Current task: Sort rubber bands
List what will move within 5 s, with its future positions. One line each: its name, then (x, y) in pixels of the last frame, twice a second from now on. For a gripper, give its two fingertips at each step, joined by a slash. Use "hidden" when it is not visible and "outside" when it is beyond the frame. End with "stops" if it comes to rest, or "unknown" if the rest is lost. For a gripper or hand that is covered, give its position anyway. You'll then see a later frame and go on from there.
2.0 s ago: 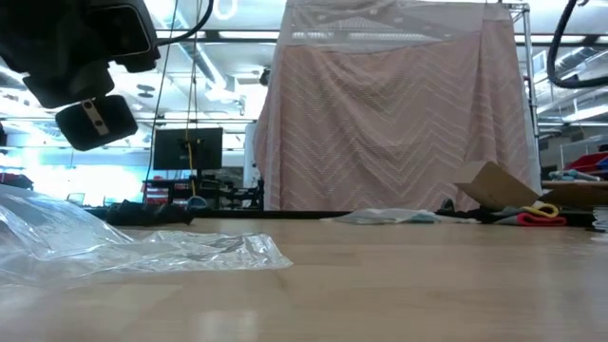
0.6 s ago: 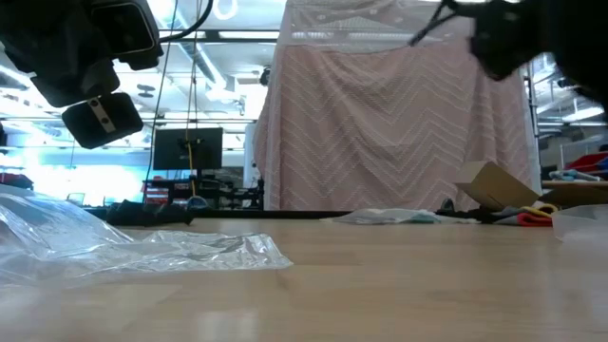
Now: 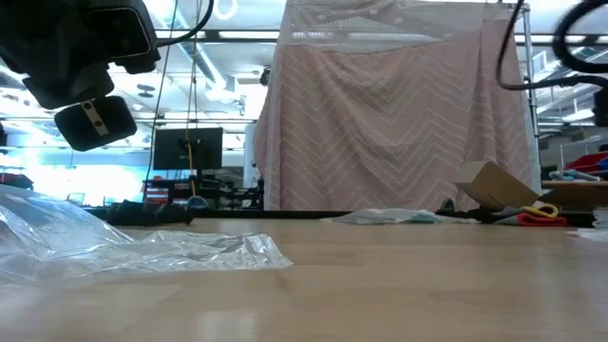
clear plastic zip bag: (109, 241) (109, 241) (109, 241) (109, 241) (109, 241) (109, 241) (109, 241) (181, 218) (249, 126) (290, 108) (275, 179)
clear plastic zip bag: (597, 235) (477, 189) (410, 168) (411, 192) (401, 215) stops
robot's left gripper: (61, 98)/(53, 84) (69, 88)/(61, 74) (69, 83)/(61, 69) outside outside (6, 174)/outside (52, 193)/outside (128, 242)/(125, 242) (241, 105)/(241, 105) (256, 66)/(256, 66) (238, 198)/(238, 198)
robot's right gripper: outside (463, 167)/(463, 167) (397, 139)/(400, 140) (378, 104)/(406, 116) (356, 79)/(392, 101) (346, 71)/(382, 96) (332, 57)/(368, 87) (327, 48)/(357, 77) (326, 47)/(344, 65) (354, 13)/(362, 27) (362, 33)/(367, 46)

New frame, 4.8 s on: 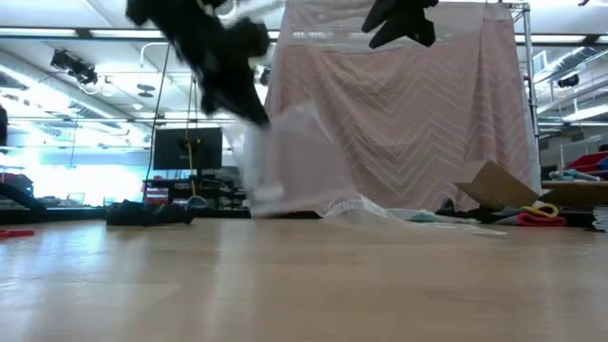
clear plastic zip bag: (290, 162) (254, 204) (266, 204) (268, 217) (268, 217) (275, 217) (309, 219) (337, 219) stops
clear plastic zip bag: (401, 218) (401, 218) (401, 218) (401, 218) (401, 218) (404, 217) (419, 217) (439, 218) (439, 218) (440, 218) (456, 219)
robot's left gripper: (268, 131)/(269, 131) (240, 210)/(242, 207) (252, 186)/(271, 150) (279, 123)/(296, 95) (214, 195)/(238, 178) (200, 221)/(224, 205) (240, 241)/(261, 223) (282, 182)/(282, 182) (256, 205)/(260, 201) (238, 215)/(241, 212) (237, 215)/(239, 212)
robot's right gripper: (365, 33)/(370, 45) (371, 47)/(375, 61) (371, 68)/(374, 89) (400, 141)/(404, 160) (412, 163)/(417, 180) (402, 149)/(408, 169) (403, 149)/(409, 169) (380, 112)/(382, 131) (399, 131)/(398, 149) (355, 151)/(358, 167) (389, 211)/(397, 222)

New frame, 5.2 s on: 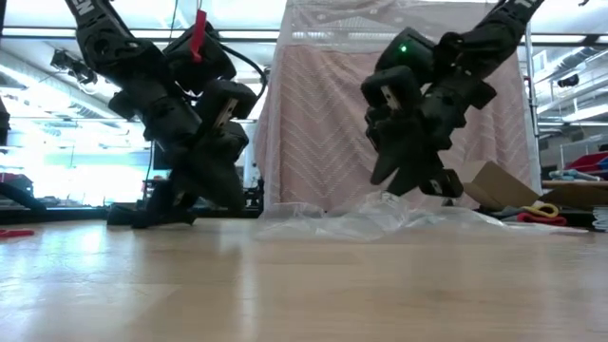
clear plastic zip bag: (334, 219) (328, 218) (318, 218) (313, 218) (307, 219) (307, 219) (306, 219) (302, 219) (308, 188) (319, 149) (319, 123)
robot's left gripper: (241, 213)/(245, 208) (244, 239)/(256, 224) (250, 234)/(262, 220) (243, 234)/(255, 219) (245, 230)/(257, 215) (247, 229)/(257, 214) (257, 222)/(266, 207) (285, 192)/(292, 176) (309, 107)/(309, 95) (280, 81)/(279, 73) (275, 100)/(273, 82)
robot's right gripper: (374, 185)/(384, 199) (381, 219)/(389, 229) (376, 224)/(384, 235) (375, 224)/(383, 234) (343, 190)/(351, 202) (344, 192)/(342, 199) (349, 199)/(345, 205) (332, 228)/(333, 233) (329, 154)/(329, 154) (356, 98)/(356, 98) (349, 80)/(349, 80)

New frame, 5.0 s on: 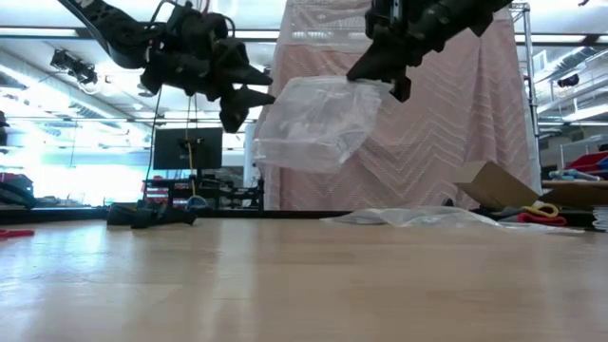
clear plastic zip bag: (319, 123) (317, 117) (313, 111) (312, 113) (313, 112) (313, 127) (302, 132) (295, 134) (294, 129) (290, 112) (287, 97)
robot's left gripper: (275, 100)/(273, 82) (278, 96)/(276, 78) (302, 83)/(298, 63) (293, 82)/(289, 67) (289, 77)/(288, 76) (291, 88)/(291, 88) (283, 88)/(283, 88) (280, 86)/(280, 86) (281, 80)/(281, 80) (285, 69)/(285, 69) (299, 59)/(299, 59)
robot's right gripper: (349, 80)/(349, 80) (348, 72)/(348, 72) (346, 67)/(346, 67) (346, 68)/(346, 68) (346, 67)/(346, 67) (320, 22)/(320, 22) (329, 46)/(329, 46) (335, 86)/(335, 86) (320, 97)/(320, 97) (320, 83)/(321, 99) (312, 69)/(314, 92)

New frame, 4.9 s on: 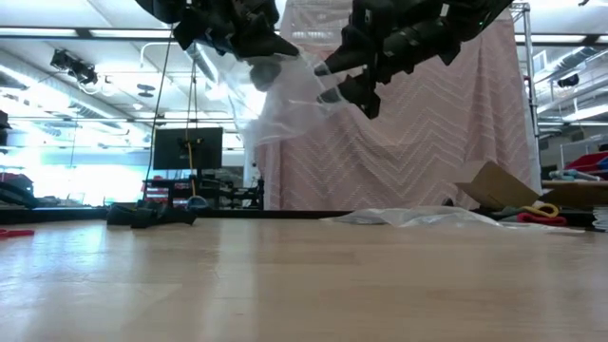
clear plastic zip bag: (283, 95) (295, 99) (300, 100) (302, 101) (302, 102) (301, 106) (301, 111) (299, 124) (284, 146) (229, 136) (179, 92)
robot's left gripper: (297, 54)/(297, 54) (317, 66)/(317, 66) (333, 70)/(333, 70) (332, 70)/(332, 70) (332, 70)/(332, 70) (332, 70)/(332, 70) (330, 77)/(330, 77) (312, 90)/(312, 90) (281, 89)/(281, 89) (244, 78)/(244, 78) (183, 37)/(183, 37)
robot's right gripper: (316, 75)/(318, 98) (311, 68)/(313, 90) (308, 63)/(311, 86) (308, 65)/(311, 85) (308, 66)/(311, 86) (307, 66)/(310, 86) (312, 75)/(315, 94) (314, 79)/(318, 98) (311, 62)/(313, 84) (304, 36)/(305, 57) (293, 79)/(296, 97)

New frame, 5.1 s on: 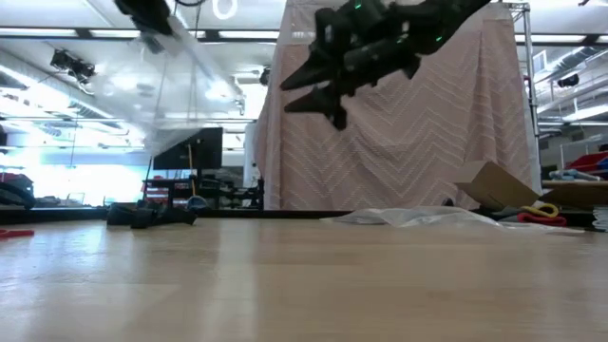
clear plastic zip bag: (164, 88) (119, 66) (76, 33) (79, 38) (82, 42) (78, 53) (73, 64) (68, 67) (112, 76) (140, 89) (159, 90)
robot's left gripper: (169, 35)/(169, 35) (127, 10)/(127, 10) outside outside outside outside (84, 8)/(84, 8) (76, 12)/(76, 12) (122, 28)/(122, 28) (144, 36)/(144, 36) (171, 32)/(171, 32)
robot's right gripper: (282, 89)/(285, 108) (220, 127)/(225, 140) (185, 140)/(191, 150) (167, 167)/(174, 177) (159, 171)/(168, 182) (226, 219)/(227, 219) (179, 161)/(179, 161) (173, 111)/(173, 111) (201, 66)/(201, 66) (201, 39)/(200, 57) (202, 61)/(204, 71)

